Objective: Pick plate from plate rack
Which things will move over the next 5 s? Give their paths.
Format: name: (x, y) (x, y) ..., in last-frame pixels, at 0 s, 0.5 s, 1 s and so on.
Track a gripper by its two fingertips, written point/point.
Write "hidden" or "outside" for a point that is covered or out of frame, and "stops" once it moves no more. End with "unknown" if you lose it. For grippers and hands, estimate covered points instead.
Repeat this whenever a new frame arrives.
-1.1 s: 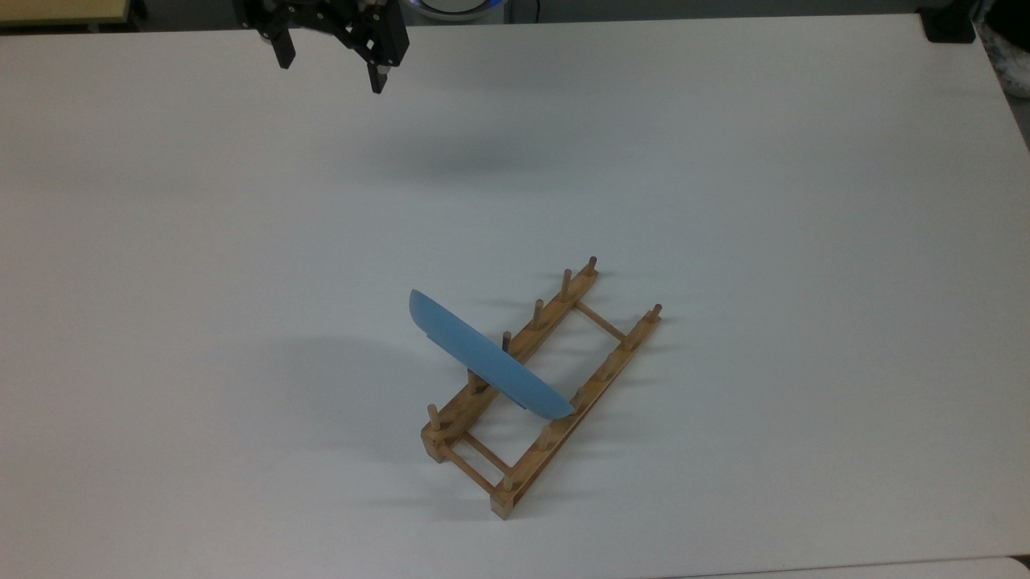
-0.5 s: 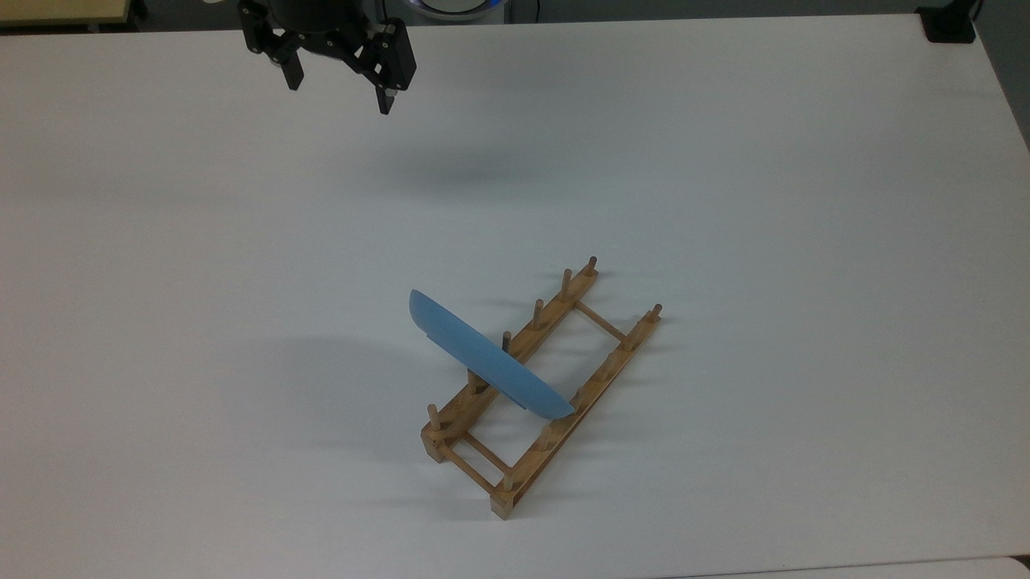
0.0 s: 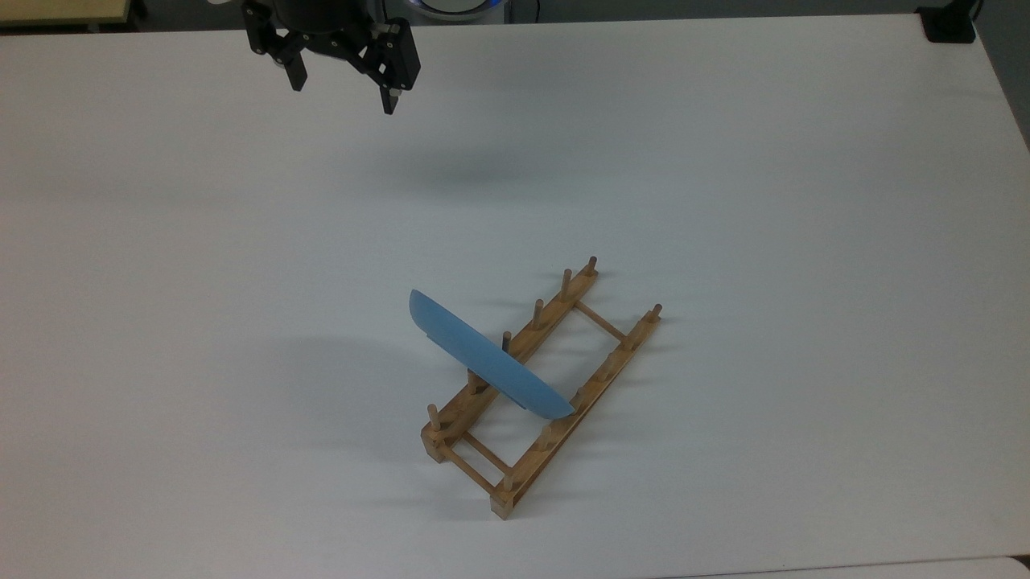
blue plate: (491, 355) (491, 355) (491, 355) (491, 355) (491, 355) (491, 355) (491, 355) (491, 355) (491, 356) (499, 378) (495, 370)
wooden plate rack: (541, 386) (541, 386) (541, 386) (541, 386) (541, 386) (541, 386) (541, 386) (541, 386) (541, 387) (570, 452) (570, 452)
gripper: (307, 85)/(389, 106) (307, 86)/(391, 105) (308, 89)/(392, 107) (308, 112)/(394, 126) (307, 170)/(409, 179) (367, 260)/(468, 268) (412, 303)/(489, 313) (420, 320)/(481, 327) (432, 339)/(460, 341) (442, 340)/(449, 341) (438, 332)/(445, 333)

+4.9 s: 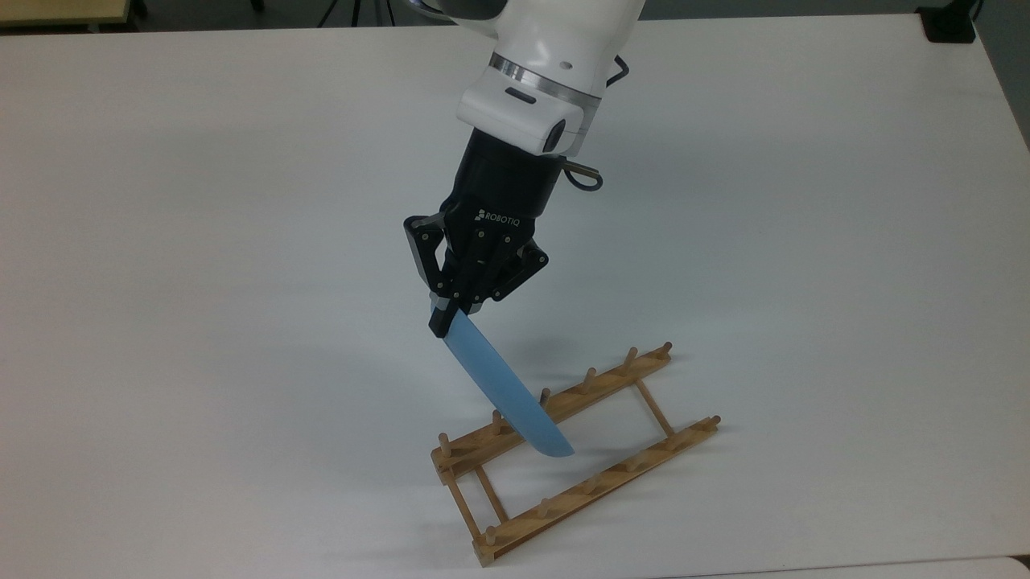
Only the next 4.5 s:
blue plate: (499, 375) (480, 351) (417, 296) (417, 213) (388, 206) (353, 226) (342, 236) stops
gripper: (439, 334)/(446, 335) (408, 297)/(417, 299) (321, 232)/(330, 234) (340, 173)/(346, 174) (312, 189)/(317, 189) (285, 219)/(290, 219) (262, 227)/(286, 227) (215, 211)/(280, 212) (300, 132)/(383, 134) (335, 120)/(420, 119)

